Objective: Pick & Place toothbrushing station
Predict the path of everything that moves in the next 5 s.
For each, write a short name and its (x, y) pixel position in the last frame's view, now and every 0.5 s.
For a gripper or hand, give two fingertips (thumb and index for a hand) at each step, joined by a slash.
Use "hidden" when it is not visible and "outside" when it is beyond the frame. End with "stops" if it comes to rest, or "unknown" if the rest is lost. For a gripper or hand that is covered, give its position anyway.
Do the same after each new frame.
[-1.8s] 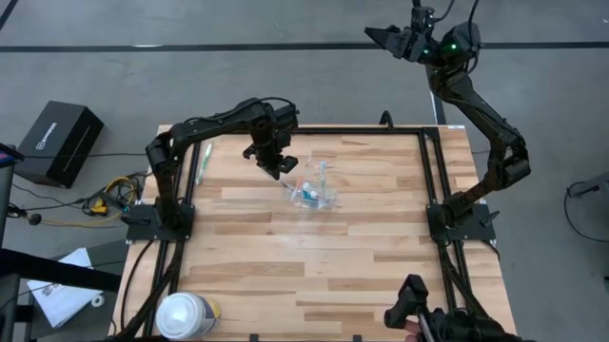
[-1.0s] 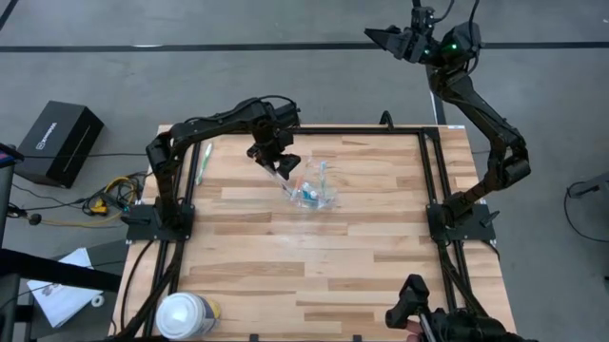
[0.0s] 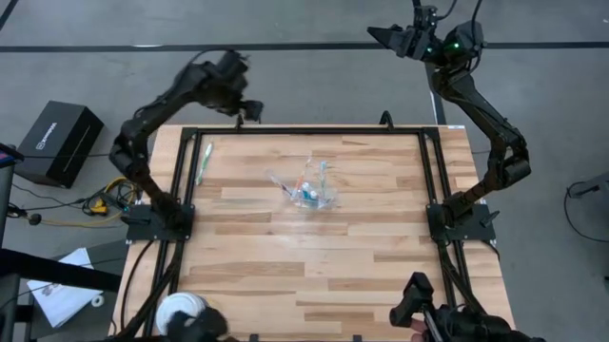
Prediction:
green and white toothbrush: (204, 163) (204, 163) (204, 163) (204, 163) (204, 163) (204, 164) (203, 167) (203, 173) (209, 160) (226, 145) (252, 114)
operator's right hand: (412, 337)/(411, 323) (410, 339)/(409, 326) (406, 340)/(403, 331) (404, 340)/(400, 333) (404, 340)/(400, 333) (405, 340)/(401, 332) (405, 340)/(402, 332) (405, 340)/(402, 332) (405, 340)/(401, 330) (405, 340)/(401, 330) outside
robot's left gripper: (243, 113)/(257, 116) (206, 154)/(219, 157) (197, 177)/(210, 180) (198, 172)/(210, 176) (198, 177)/(210, 181) (199, 177)/(210, 181) (200, 182)/(204, 184) (207, 188)/(207, 188) (216, 169)/(216, 169) (229, 143)/(229, 143) (236, 109)/(236, 109)
robot's right gripper: (377, 31)/(368, 29) (377, 31)/(368, 31) (375, 33)/(366, 32) (371, 33)/(361, 34) (371, 33)/(361, 34) (371, 34)/(362, 34) (370, 37)/(361, 37) (370, 38)/(361, 38) (370, 36)/(361, 35) (370, 36)/(361, 35) (363, 59)/(352, 55)

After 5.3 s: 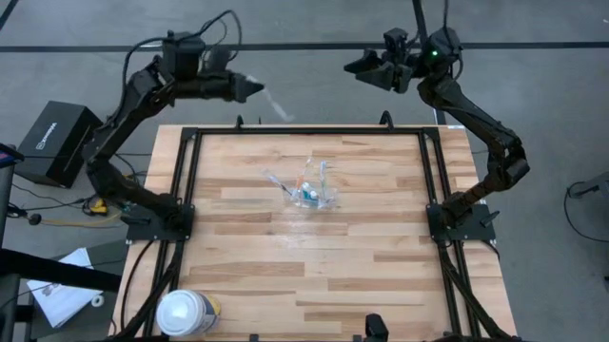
green and white toothbrush: (269, 98) (292, 111) (291, 135) (290, 159) (289, 182) (288, 185) stops
robot's left gripper: (263, 89)/(263, 89) (289, 101)/(289, 101) (294, 131)/(294, 131) (286, 146)/(286, 146) (282, 167)/(282, 167) (277, 176)/(277, 176) (291, 177)/(291, 177) (296, 184)/(296, 184) (295, 190)/(295, 190) (296, 179)/(301, 183) (293, 170)/(301, 177)

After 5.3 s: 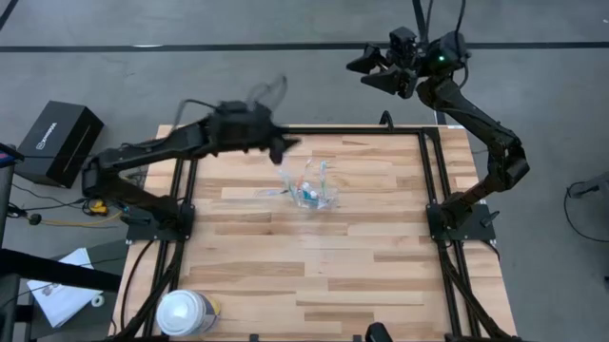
robot's left gripper: (293, 133)/(301, 142) (227, 72)/(231, 81) (179, 108)/(174, 125) (150, 137)/(142, 156) (150, 163)/(142, 181) (176, 164)/(172, 180) (217, 167)/(214, 182) (229, 172)/(227, 185) (232, 172)/(231, 184) (242, 177)/(243, 188) (232, 169)/(231, 181)
robot's right gripper: (362, 79)/(348, 67) (368, 63)/(355, 55) (417, 89)/(399, 68) (403, 140)/(397, 118) (393, 168)/(389, 149) (413, 181)/(407, 163) (399, 188)/(394, 171) (383, 206)/(380, 191) (380, 209)/(378, 194) (381, 211)/(378, 196) (381, 221)/(377, 206)

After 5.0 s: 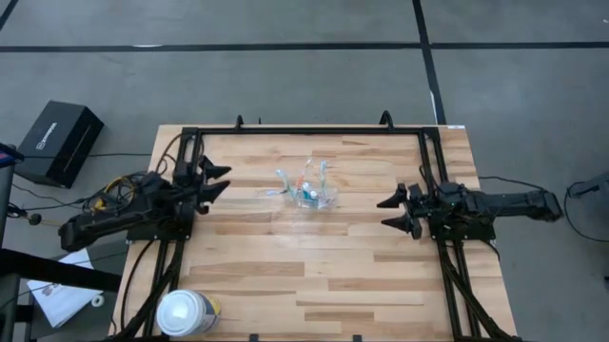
robot's left gripper: (232, 169)/(231, 181) (205, 160)/(202, 175) (209, 161)/(206, 175) (200, 162)/(195, 177) (200, 177)/(191, 193) (199, 183)/(189, 198) (206, 186)/(195, 202) (226, 192)/(217, 207) (241, 199)/(233, 213) stops

